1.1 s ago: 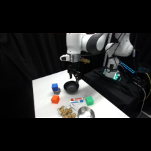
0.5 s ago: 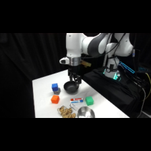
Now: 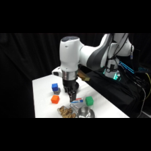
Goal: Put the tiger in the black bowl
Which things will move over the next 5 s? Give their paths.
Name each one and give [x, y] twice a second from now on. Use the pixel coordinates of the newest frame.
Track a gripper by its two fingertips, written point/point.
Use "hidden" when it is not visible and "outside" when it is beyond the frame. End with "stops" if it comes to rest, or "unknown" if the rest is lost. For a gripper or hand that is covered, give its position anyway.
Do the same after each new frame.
plush tiger toy: [67, 113] [67, 113] [67, 113] [67, 113] [68, 113] [68, 113] [68, 108] [67, 95] [66, 82] [67, 83] [69, 86]
gripper: [66, 92]/[71, 101] [59, 101]/[61, 113] [62, 105]/[63, 117] [67, 110]/[68, 123] [68, 111]/[68, 119] [70, 112]/[70, 114] [69, 107]/[69, 109] [68, 91]/[68, 92] [66, 80]/[66, 81] [66, 79]/[66, 80] [68, 81]/[67, 83]

